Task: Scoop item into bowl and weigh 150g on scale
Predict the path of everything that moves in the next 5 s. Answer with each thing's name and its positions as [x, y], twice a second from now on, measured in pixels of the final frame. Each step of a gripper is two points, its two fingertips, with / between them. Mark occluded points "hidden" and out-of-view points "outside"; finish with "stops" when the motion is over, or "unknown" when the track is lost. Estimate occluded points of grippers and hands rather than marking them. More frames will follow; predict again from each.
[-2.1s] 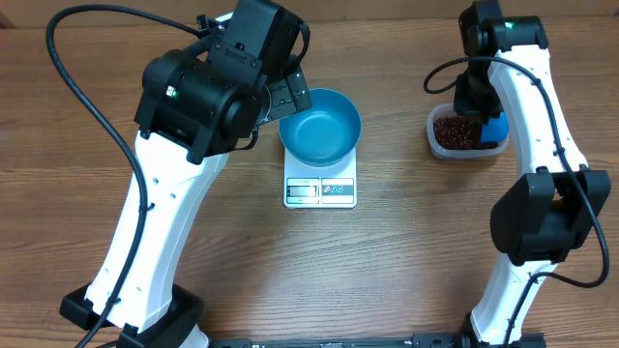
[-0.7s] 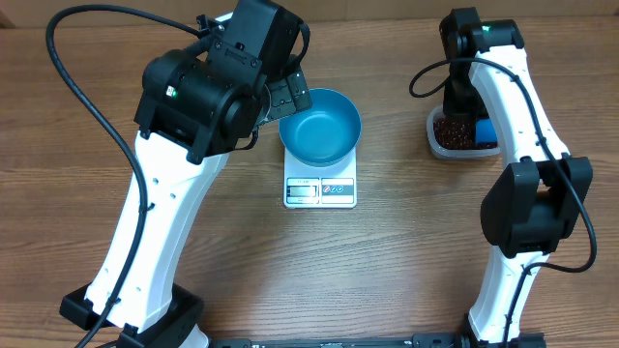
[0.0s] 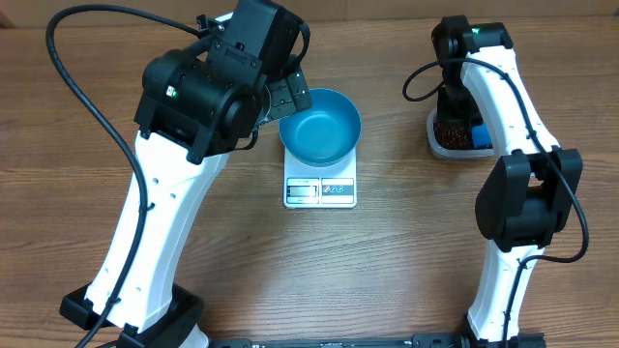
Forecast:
blue measuring scoop: [480, 131] [478, 130] [475, 130] [475, 132] [472, 133] [471, 132] [472, 129] stops

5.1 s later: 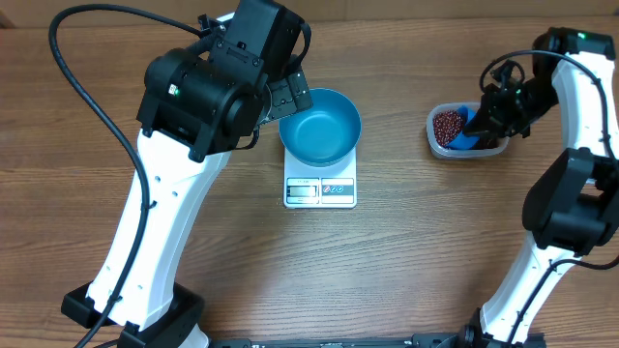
blue measuring scoop: [468, 128] [469, 129] [469, 130] [468, 130] [470, 130] [476, 130] [477, 127] [475, 122] [473, 117] [473, 111] [474, 100]
robot's right gripper: [468, 134]/[468, 134] [473, 138]/[473, 138] [462, 155]/[462, 155] [459, 151]/[459, 151] [461, 149]/[461, 149] [477, 148]/[477, 148] [475, 145]/[475, 145] [474, 141]/[474, 141] [473, 137]/[473, 137] [472, 131]/[472, 131] [472, 120]/[472, 120]

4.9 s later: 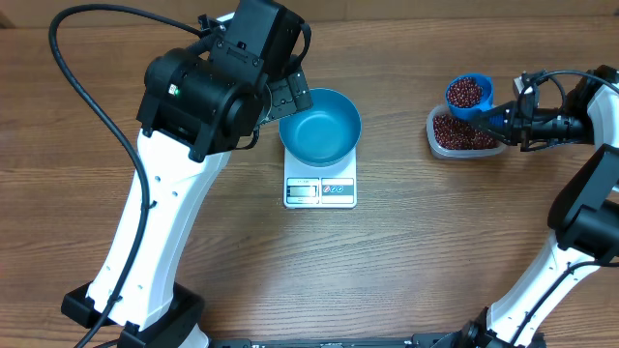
blue measuring scoop: [474, 101] [474, 99] [488, 76] [498, 59] [499, 58] [499, 59] stops
robot's left gripper: [229, 109]/[289, 88] [229, 109]/[289, 88] [229, 109]/[290, 88] [229, 109]/[290, 88] [240, 103]/[286, 87] [270, 98]/[270, 98] [316, 129]/[317, 129] [321, 141]/[321, 141] [337, 161]/[337, 161] [308, 189]/[308, 189] [320, 185]/[320, 185]
robot's right gripper: [472, 121]/[472, 121] [472, 119]/[472, 119] [484, 102]/[484, 102] [491, 90]/[491, 90] stops

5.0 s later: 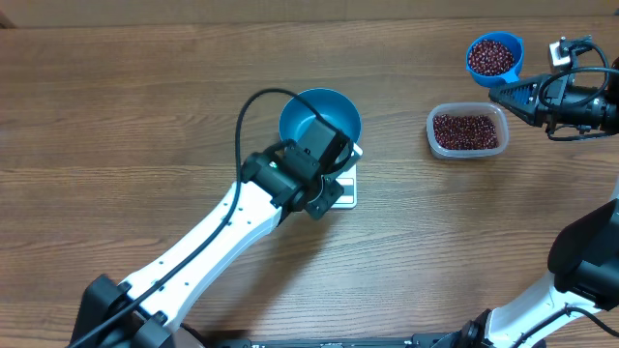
robot's left gripper: [320, 185]/[320, 185] [323, 195]/[323, 195] [324, 199]/[324, 199] [329, 193]/[330, 193] [333, 189]/[333, 189] stops

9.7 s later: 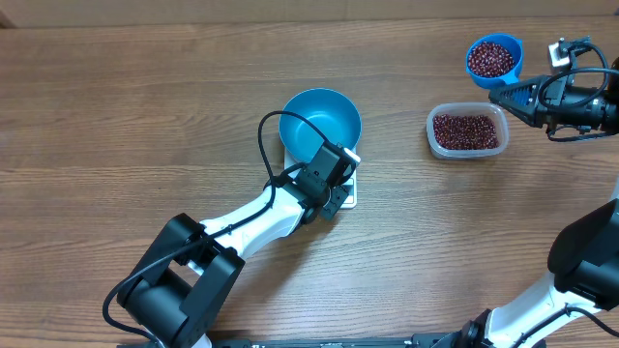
robot's left gripper: [327, 187]/[327, 188] [326, 186]/[326, 186] [323, 182]/[323, 182] [310, 190]/[310, 190] [298, 200]/[298, 200] [269, 196]/[276, 202] [262, 183]/[295, 224] [261, 183]/[294, 224] [258, 174]/[290, 218] [252, 168]/[282, 211] [256, 169]/[282, 214]

